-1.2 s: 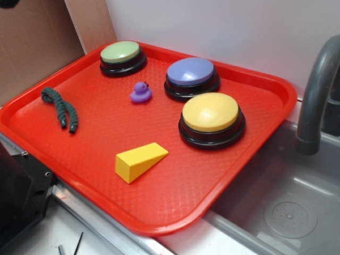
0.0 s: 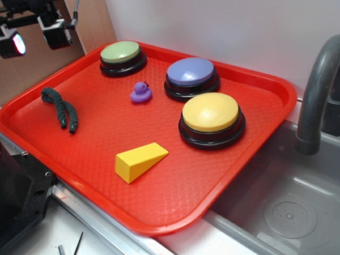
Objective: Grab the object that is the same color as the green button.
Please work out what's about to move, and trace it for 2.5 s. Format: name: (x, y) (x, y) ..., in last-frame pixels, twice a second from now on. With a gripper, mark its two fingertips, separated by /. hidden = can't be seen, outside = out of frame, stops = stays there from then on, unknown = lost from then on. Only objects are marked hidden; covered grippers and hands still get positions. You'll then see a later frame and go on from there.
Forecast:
dark green rope: (60, 108) (60, 108) (60, 108) (61, 108) (57, 111) (44, 118)
robot's right gripper: (22, 59)/(61, 50) (45, 83)/(81, 67) (39, 105)/(76, 93) (51, 107)/(87, 97) (53, 111)/(75, 102) (40, 119)/(55, 116)

